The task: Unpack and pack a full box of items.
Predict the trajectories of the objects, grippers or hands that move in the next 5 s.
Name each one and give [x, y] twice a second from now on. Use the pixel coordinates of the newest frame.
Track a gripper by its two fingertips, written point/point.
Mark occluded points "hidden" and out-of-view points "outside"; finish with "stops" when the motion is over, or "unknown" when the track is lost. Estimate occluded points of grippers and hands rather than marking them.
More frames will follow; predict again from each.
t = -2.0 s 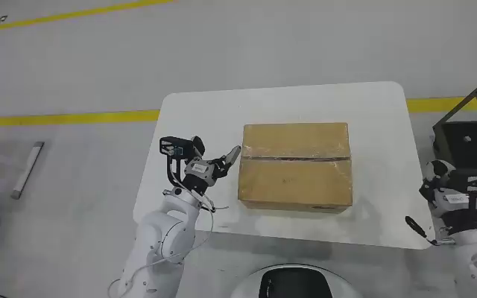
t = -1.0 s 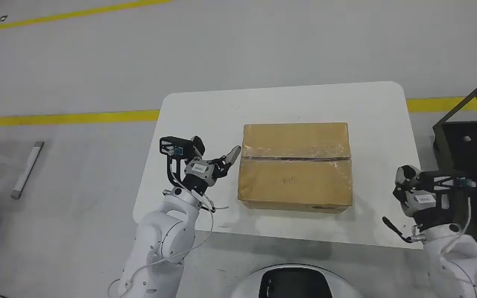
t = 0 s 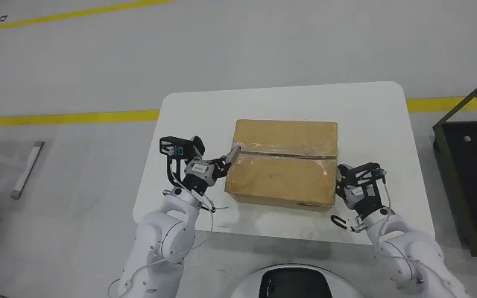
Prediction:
clear packing tape strip: [282, 155] [282, 155] [282, 155] [282, 155] [282, 155] [282, 155] [282, 155] [282, 155] [273, 152] [247, 129] [224, 125]
robot's left gripper: [197, 140]/[242, 150] [248, 141]/[294, 171] [250, 141]/[295, 172] [280, 137]/[321, 177] [284, 133]/[316, 168] [296, 138]/[316, 165] [294, 138]/[314, 165] [299, 144]/[309, 156] [300, 144]/[300, 144] [256, 113]/[256, 113] [200, 102]/[201, 102]
robot's right gripper: [334, 168]/[335, 168] [374, 164]/[374, 164] [400, 171]/[400, 171] [397, 171]/[398, 171] [398, 173]/[399, 173] [396, 173]/[397, 173] [394, 172]/[395, 172] [394, 174]/[394, 174] [391, 175]/[392, 174] [370, 150]/[371, 150] [324, 157]/[325, 157]

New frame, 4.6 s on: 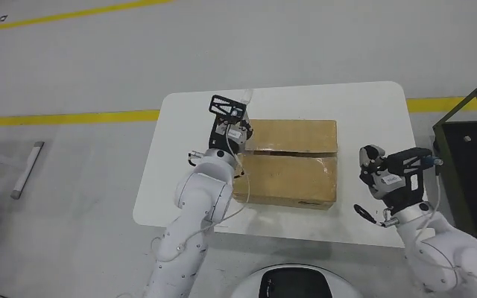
clear packing tape strip: [241, 124] [220, 126] [200, 128] [194, 133] [195, 138] [199, 145] hidden hidden [218, 150] stops
robot's left gripper: [244, 109]/[245, 109] [193, 104]/[193, 104] [172, 107]/[172, 107] [152, 118]/[164, 118] [114, 132]/[165, 124] [103, 131]/[155, 118] [155, 122]/[207, 125] [254, 133]/[296, 166] [258, 127]/[290, 162] [259, 125]/[289, 156] [282, 136]/[283, 138]
robot's right gripper: [358, 149]/[359, 149] [323, 158]/[323, 158] [322, 156]/[323, 156] [324, 158]/[325, 158] [324, 159]/[325, 159] [324, 159]/[324, 159] [349, 144]/[350, 144] [386, 159]/[387, 159] [395, 166]/[396, 166] [391, 168]/[392, 168] [388, 166]/[388, 166]

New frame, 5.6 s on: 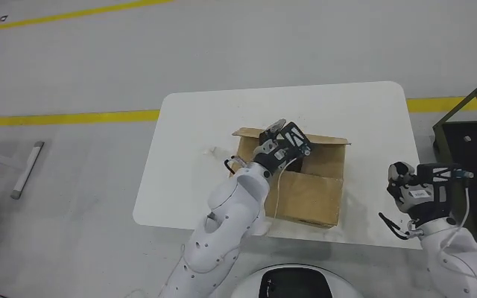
brown cardboard box: [288, 176] [289, 167] [290, 162] [290, 162] [290, 162] [290, 162] [290, 163] [290, 162] [290, 159] [292, 150] [292, 158]
robot's left gripper: [277, 120]/[297, 144] [282, 88]/[306, 128] [281, 89]/[304, 127] [267, 86]/[303, 121] [234, 116]/[278, 151] [226, 125]/[272, 154] [217, 121]/[264, 147] [220, 119]/[266, 147] [220, 115]/[267, 143] [243, 125]/[285, 160] [249, 134]/[285, 174]
robot's right gripper: [389, 165]/[389, 165] [394, 166]/[394, 166] [391, 168]/[391, 168] [372, 165]/[373, 165] [340, 195]/[359, 175] [331, 202]/[359, 174] [316, 201]/[342, 172] [317, 191]/[324, 183] [331, 175]/[331, 175] [342, 166]/[343, 165] [345, 171]/[345, 170]

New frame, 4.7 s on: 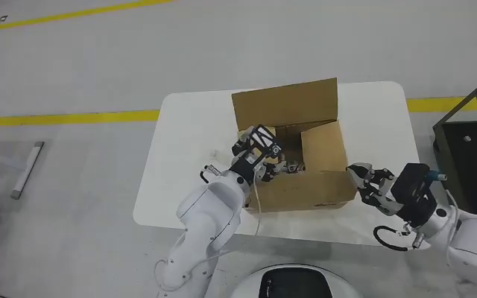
brown cardboard box: [292, 151] [292, 163] [292, 168] [292, 168] [292, 170] [294, 180] [296, 186] [296, 186] [296, 186] [278, 193] [274, 194]
small white spray bottle: [285, 175] hidden hidden hidden hidden hidden hidden [282, 186] [282, 186] [269, 188] [266, 188]
green-handled adjustable wrench: [295, 181] [295, 188] [295, 191] [295, 191] [295, 191] [295, 191] [295, 191] [295, 191] [295, 191] [279, 195] [275, 196]
robot's left gripper: [246, 129]/[285, 166] [251, 134]/[287, 175] [255, 136]/[289, 179] [259, 138]/[292, 184] [272, 154]/[301, 207] [278, 162]/[304, 220] [270, 149]/[301, 202] [264, 142]/[300, 191] [259, 138]/[296, 184] [250, 128]/[291, 171] [231, 121]/[276, 157]
robot's right gripper: [343, 169]/[344, 168] [347, 170]/[355, 159] [352, 185]/[369, 159] [341, 209]/[360, 165] [381, 173]/[393, 151] [334, 206]/[334, 205] [328, 224]/[328, 224] [326, 220]/[326, 220] [374, 178]/[375, 178] [327, 204]/[328, 204] [347, 166]/[347, 165]

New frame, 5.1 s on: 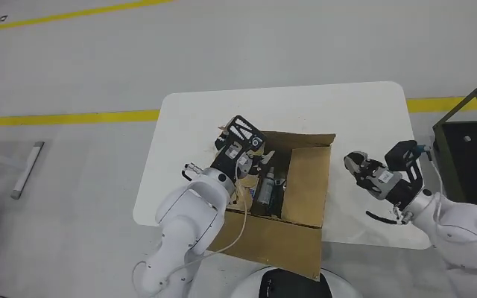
brown cardboard box: [274, 194] [274, 188] [272, 192] [274, 185] [274, 185] [274, 185] [274, 184] [291, 183] [295, 180] [294, 180] [291, 179]
clear water bottle: [249, 186] [249, 186] [248, 186] [247, 186] hidden hidden hidden [267, 179] [268, 177] [264, 176] [268, 178]
small white spray bottle: [266, 188] [266, 188] [265, 188] [265, 188] [265, 188] [265, 188] [265, 188] [280, 186] [285, 183] stops
green-handled adjustable wrench: [275, 196] [275, 196] [274, 196] [274, 197] [274, 197] [274, 197] [274, 196] [288, 195] [292, 191] stops
robot's left gripper: [230, 120]/[274, 156] [220, 118]/[266, 151] [220, 120]/[266, 153] [225, 122]/[267, 157] [248, 143]/[279, 183] [241, 151]/[261, 188] [246, 162]/[248, 165] [251, 148]/[252, 149] [241, 137]/[247, 139] [202, 116]/[244, 141] [190, 118]/[222, 148]
robot's right gripper: [342, 158]/[342, 158] [316, 130]/[316, 129] [309, 131]/[309, 131] [335, 115]/[336, 114] [364, 160]/[378, 154] [355, 170]/[370, 162] [353, 170]/[368, 162] [380, 159]/[395, 154] [381, 160]/[395, 155] [379, 166]/[394, 161] [371, 172]/[384, 169]

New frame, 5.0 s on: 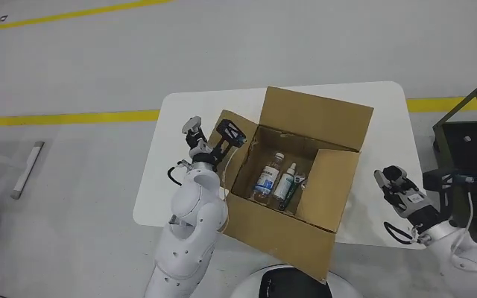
brown cardboard box: [291, 179] [291, 179] [289, 178] [277, 174] [265, 169] stops
clear water bottle: [268, 178] [267, 178] [265, 177] [255, 178] [238, 180] hidden hidden [246, 180] stops
small white spray bottle: [285, 183] [285, 183] [283, 183] [275, 181] [263, 180] stops
green-handled adjustable wrench: [292, 191] [292, 191] [291, 191] [284, 188] [273, 186] stops
robot's left gripper: [190, 118]/[222, 148] [186, 127]/[216, 156] [173, 122]/[208, 149] [155, 113]/[203, 137] [193, 114]/[243, 140] [258, 146]/[306, 168] [260, 155]/[306, 168] [268, 170]/[302, 156] [276, 181]/[309, 169] [283, 181]/[314, 167] [295, 166]/[327, 151]
robot's right gripper: [371, 172]/[384, 169] [370, 175]/[380, 174] [353, 175]/[354, 175] [335, 161]/[336, 161] [319, 155]/[319, 155] [348, 164]/[348, 164] [372, 178]/[372, 178] [368, 184]/[369, 183] [355, 188]/[356, 187] [326, 183]/[327, 183] [341, 172]/[348, 171]

